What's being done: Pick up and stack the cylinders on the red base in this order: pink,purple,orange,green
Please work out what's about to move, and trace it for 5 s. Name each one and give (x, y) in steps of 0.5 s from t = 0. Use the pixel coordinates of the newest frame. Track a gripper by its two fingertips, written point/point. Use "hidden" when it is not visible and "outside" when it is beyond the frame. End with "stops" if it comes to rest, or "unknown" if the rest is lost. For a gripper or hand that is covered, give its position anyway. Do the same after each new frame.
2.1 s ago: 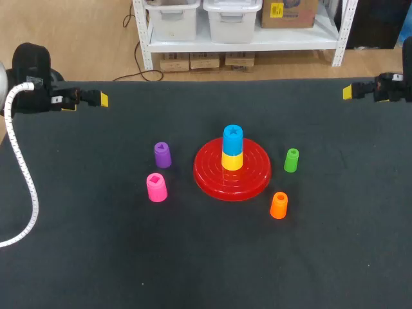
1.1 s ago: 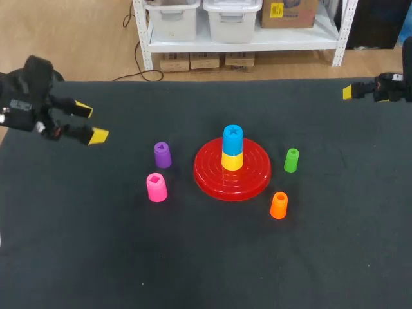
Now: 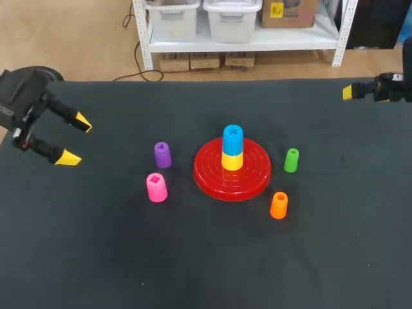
robot's right gripper: (346, 95)/(375, 97) (346, 95)/(375, 97) (346, 95)/(375, 97) (350, 87)/(380, 85) (269, 91)/(297, 70) (266, 102)/(280, 69) (199, 140)/(198, 104) (191, 141)/(187, 110) (173, 176)/(166, 141) (171, 193)/(158, 158) (159, 199)/(145, 167)

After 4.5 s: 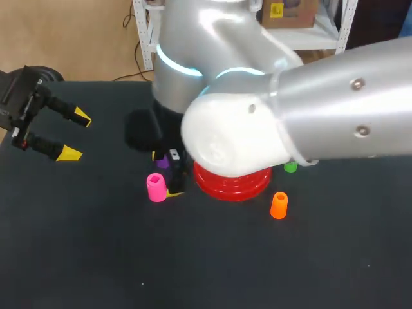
pink cylinder: (156, 187) (156, 187) (156, 187) (156, 187) (156, 187) (156, 187) (156, 187) (157, 189) (156, 184) (172, 144) (203, 111)
robot's right gripper: (171, 193)/(158, 158) (159, 199)/(145, 167) (163, 199)/(149, 167) (166, 199)/(149, 168) (165, 200)/(148, 171) (166, 202)/(149, 173) (166, 201)/(149, 173) (162, 193)/(153, 179) (160, 191)/(153, 180) (168, 153)/(163, 140) (207, 110)/(205, 96)

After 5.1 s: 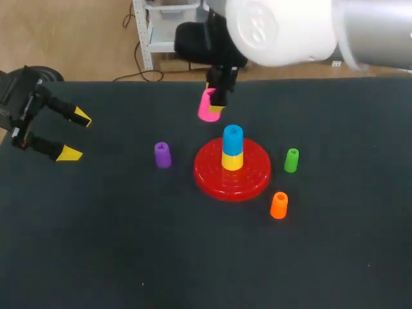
pink cylinder: (210, 105) (225, 108) (231, 114) (235, 120) (233, 124) stops
robot's right gripper: (212, 109)/(209, 96) (227, 111)/(226, 98) (235, 119)/(235, 107) (236, 125)/(237, 113) (235, 128)/(235, 115) (233, 131)/(233, 118) (234, 127)/(234, 113) (234, 130)/(233, 117) (233, 132)/(232, 120) (230, 133)/(230, 116) (201, 130)/(196, 97)

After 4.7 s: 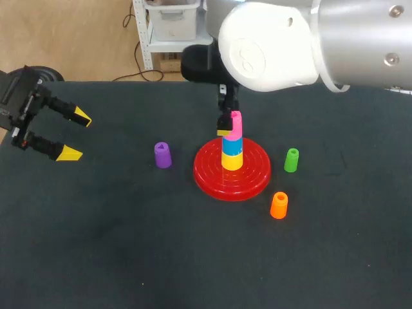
purple cylinder: (163, 155) (163, 155) (163, 155) (163, 155) (163, 155) (163, 155) (163, 155) (163, 155) (164, 157) (165, 156) (169, 138)
robot's right gripper: (225, 132)/(224, 106) (188, 136)/(181, 103) (167, 146)/(159, 117) (165, 153)/(157, 127) (164, 158)/(156, 133) (165, 164)/(156, 138) (166, 165)/(157, 140) (167, 167)/(158, 141) (164, 160)/(161, 150) (165, 159)/(161, 150) (167, 152)/(163, 143)

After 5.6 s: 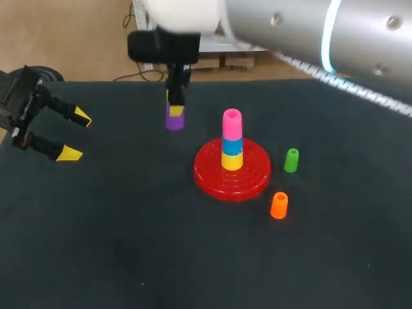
purple cylinder: (175, 116) (203, 87) (222, 93) (233, 105) stops
robot's right gripper: (175, 114)/(172, 105) (201, 83)/(200, 74) (220, 87)/(222, 79) (232, 101)/(233, 93) (232, 106)/(234, 97) (232, 105)/(234, 95) (231, 106)/(232, 96) (228, 106)/(230, 97) (225, 103)/(230, 75) (261, 140)/(271, 109) (275, 188)/(279, 152)

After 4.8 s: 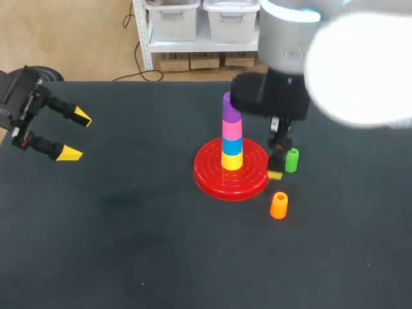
orange cylinder: (279, 205) (279, 205) (279, 205) (279, 205) (279, 205) (279, 205) (279, 207) (278, 196) (267, 150) (252, 103) (237, 83)
robot's right gripper: (275, 173)/(281, 139) (275, 205)/(279, 170) (279, 212)/(282, 179) (279, 215)/(281, 182) (279, 218)/(281, 186) (277, 219)/(279, 187) (279, 210)/(279, 199) (277, 201)/(278, 190) (267, 155)/(268, 143) (252, 103)/(252, 90) (235, 85)/(236, 74)

